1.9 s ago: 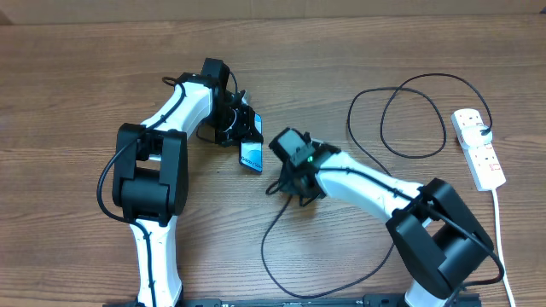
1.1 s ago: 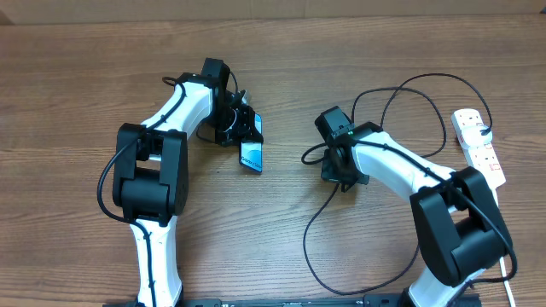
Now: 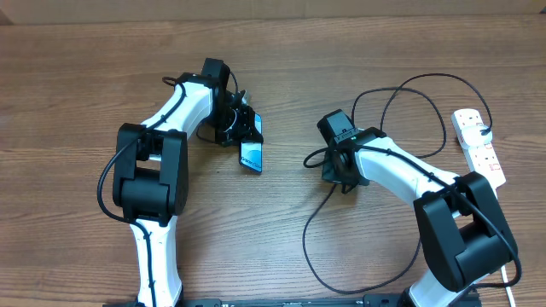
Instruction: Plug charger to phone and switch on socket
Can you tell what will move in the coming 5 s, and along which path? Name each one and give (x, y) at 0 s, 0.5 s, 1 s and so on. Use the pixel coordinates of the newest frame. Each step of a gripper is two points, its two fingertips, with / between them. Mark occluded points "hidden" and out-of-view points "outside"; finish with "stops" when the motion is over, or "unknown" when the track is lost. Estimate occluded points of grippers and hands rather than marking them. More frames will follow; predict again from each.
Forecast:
Galaxy S24+ smartphone: (251, 142) (251, 142) (252, 141) (253, 140) (253, 140) (253, 141) (259, 141) (248, 126) (239, 115) (234, 111) (231, 108)
black charging cable connector: (340, 175) (340, 175) (340, 175) (340, 175) (340, 175) (340, 175) (327, 175) (302, 180) (273, 182) (243, 178) (225, 166)
robot's left gripper: (257, 143)/(257, 143) (257, 143)/(257, 143) (261, 142)/(261, 142) (261, 141)/(261, 141) (261, 141)/(261, 141) (261, 142)/(261, 142) (272, 140)/(272, 140) (263, 128)/(263, 127) (253, 107)/(253, 107) (253, 105)/(253, 105) (251, 103)/(251, 103)
robot's right gripper: (341, 176)/(344, 177) (340, 175)/(342, 176) (341, 175)/(341, 175) (341, 175)/(341, 175) (341, 175)/(341, 175) (341, 175)/(341, 175) (328, 176)/(328, 176) (306, 175)/(306, 175) (275, 195)/(275, 195) (239, 190)/(239, 190) (226, 169)/(226, 169)

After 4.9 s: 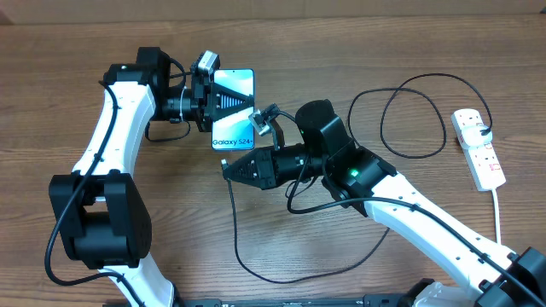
Galaxy S24+ smartphone: (233, 109) (224, 106) (223, 105) (223, 105) (223, 104) (224, 104) (226, 104) (228, 104) (229, 103) (239, 110) (240, 110)
black charging cable connector: (225, 168) (225, 158) (225, 155) (225, 154) (224, 153) (226, 152) (228, 151) (230, 150) (231, 149) (238, 157) (238, 157)
robot's left gripper: (251, 103)/(251, 103) (242, 99)/(242, 99) (241, 99)/(241, 98) (241, 99)/(241, 98) (241, 98)/(241, 98) (241, 98)/(241, 98) (241, 99)/(241, 98) (245, 99)/(245, 99) (247, 99)/(247, 99) (258, 105)/(258, 105) (258, 104)/(258, 104)
robot's right gripper: (227, 172)/(227, 172) (227, 163)/(227, 163) (227, 159)/(227, 159) (226, 159)/(226, 159) (226, 158)/(226, 158) (227, 157)/(227, 157) (231, 155)/(231, 155) (230, 152)/(230, 152) (234, 150)/(234, 150) (250, 142)/(262, 148) (233, 174)/(240, 174)

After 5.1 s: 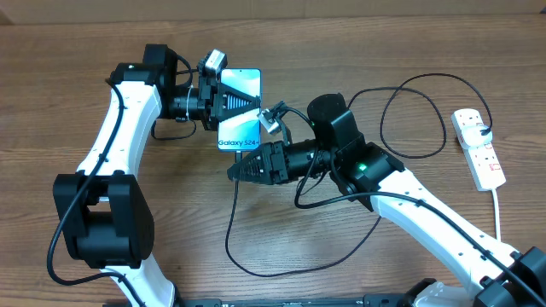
Galaxy S24+ smartphone: (240, 110) (239, 108) (238, 107) (253, 117) (257, 121) (260, 119) (270, 130) (295, 142) (292, 156) (283, 155) (276, 153)
black charging cable connector: (238, 157) (237, 155) (236, 154) (248, 164) (251, 167) (254, 168) (263, 177) (288, 183) (286, 192) (277, 190) (270, 188)
robot's left gripper: (258, 104)/(258, 104) (257, 104)/(257, 103) (257, 103)/(257, 103) (270, 112)/(270, 112) (275, 118)/(275, 118) (279, 117)/(279, 116) (266, 132)/(278, 115) (216, 141)/(249, 134) (205, 140)/(240, 135) stops
robot's right gripper: (232, 172)/(240, 172) (237, 165)/(237, 165) (235, 162)/(235, 162) (246, 137)/(260, 140) (251, 136)/(260, 137) (258, 135)/(260, 136) (269, 145)/(269, 145) (296, 156)/(296, 156) (289, 168)/(289, 168) (277, 167)/(282, 169) (264, 161)/(284, 167)

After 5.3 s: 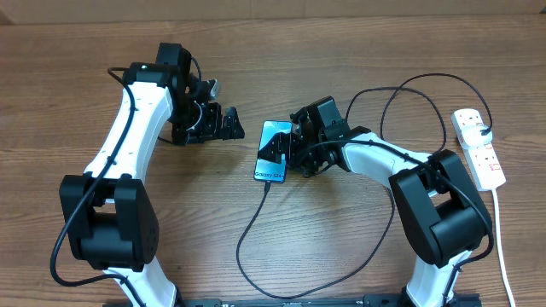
robot's right gripper: (263, 157)/(285, 165) (269, 150)/(299, 162) (330, 122)/(370, 135) (455, 118)/(492, 147) (541, 134)/outside (544, 136)/outside (514, 140)/(543, 169) (497, 150)/(526, 177) (494, 144)/(522, 173) (492, 146)/(519, 174) (490, 146)/(516, 174)

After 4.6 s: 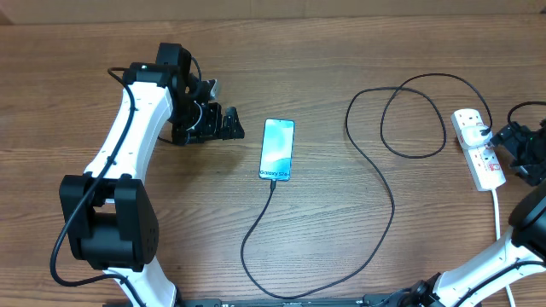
robot's right gripper: (491, 146)/(518, 174) (490, 146)/(516, 174) (486, 149)/(513, 177) (490, 146)/(521, 174) (490, 146)/(522, 174) (486, 148)/(517, 177) (499, 125)/(530, 154) (465, 120)/(501, 145) stops

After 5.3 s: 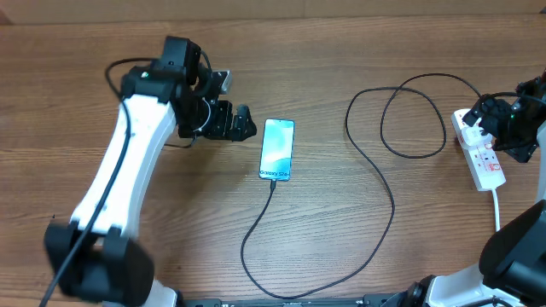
robot's left gripper: (213, 129)/(251, 130) (195, 116)/(239, 122) (204, 124)/(243, 133) (191, 166)/(229, 172) (181, 183)/(220, 187) (177, 198)/(216, 200) (157, 185)/(200, 185) (151, 180)/(196, 182) stops

